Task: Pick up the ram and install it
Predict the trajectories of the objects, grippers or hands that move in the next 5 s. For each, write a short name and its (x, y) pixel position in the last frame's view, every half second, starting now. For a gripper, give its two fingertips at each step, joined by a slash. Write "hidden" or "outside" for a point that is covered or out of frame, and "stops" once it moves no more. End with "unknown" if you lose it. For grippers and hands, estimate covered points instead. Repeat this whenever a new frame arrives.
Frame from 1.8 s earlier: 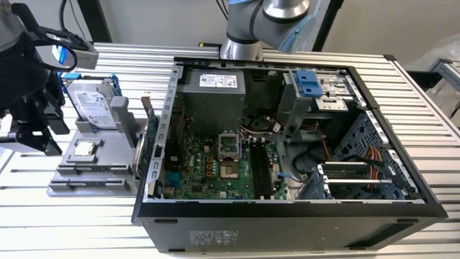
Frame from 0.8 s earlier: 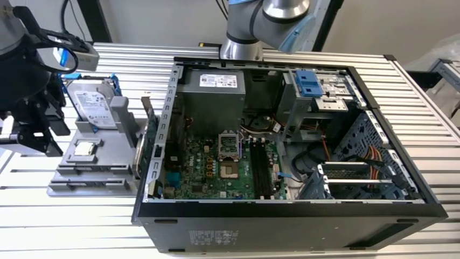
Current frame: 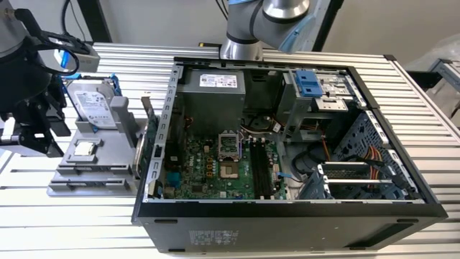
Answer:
gripper: (64, 120)/(48, 163) (65, 120)/(49, 164) (65, 121)/(49, 164) (65, 121)/(49, 164) (66, 122)/(50, 164) (66, 122)/(50, 165) (67, 123)/(51, 166) (67, 124)/(51, 166) (69, 125)/(51, 167) (71, 127)/(53, 169) (73, 128)/(55, 170)

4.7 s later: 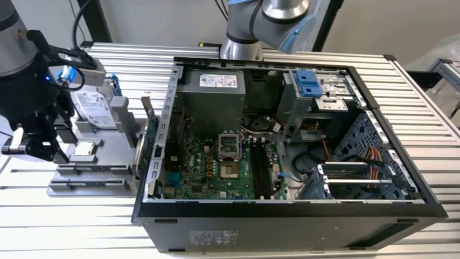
gripper: (72, 127)/(53, 170) (74, 129)/(56, 171) (75, 130)/(57, 172) (76, 132)/(59, 173) (77, 133)/(60, 174) (79, 133)/(62, 174) (80, 135)/(63, 176) (81, 136)/(64, 177) (82, 138)/(66, 179) (83, 140)/(67, 180) (84, 141)/(68, 181)

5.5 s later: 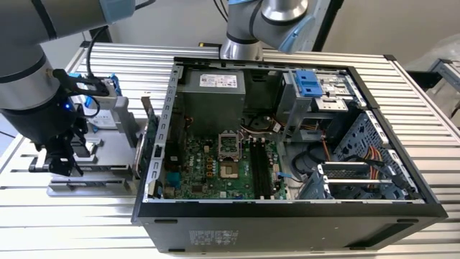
gripper: (85, 143)/(70, 183) (86, 144)/(71, 184) (87, 146)/(72, 186) (88, 148)/(74, 187) (89, 149)/(75, 189) (90, 151)/(76, 190) (91, 152)/(77, 191) (91, 154)/(78, 193) (92, 155)/(78, 194) (92, 157)/(79, 196) (93, 159)/(80, 198)

